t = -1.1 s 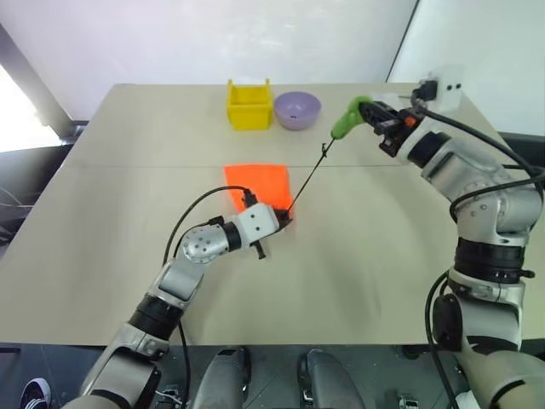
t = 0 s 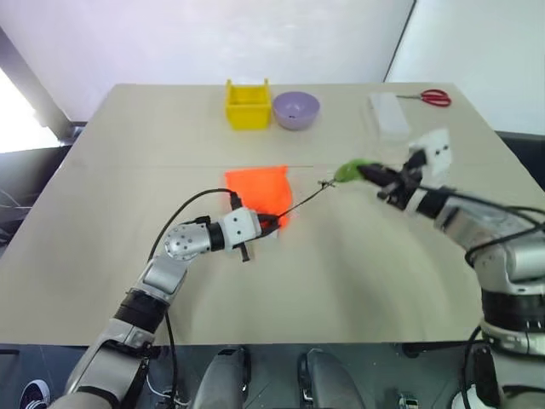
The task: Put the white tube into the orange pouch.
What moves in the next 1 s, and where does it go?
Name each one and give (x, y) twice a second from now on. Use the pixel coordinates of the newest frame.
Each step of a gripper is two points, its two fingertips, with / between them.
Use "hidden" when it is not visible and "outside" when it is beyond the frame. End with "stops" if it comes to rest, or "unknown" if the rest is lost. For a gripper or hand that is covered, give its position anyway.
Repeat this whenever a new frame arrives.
green plush charm: (355, 170) (349, 205) (345, 225)
left gripper: (278, 216)/(279, 224) (231, 212)/(242, 222) (170, 212)/(193, 224)
right gripper: (359, 165)/(357, 170) (371, 202)/(361, 215) (390, 225)/(372, 248)

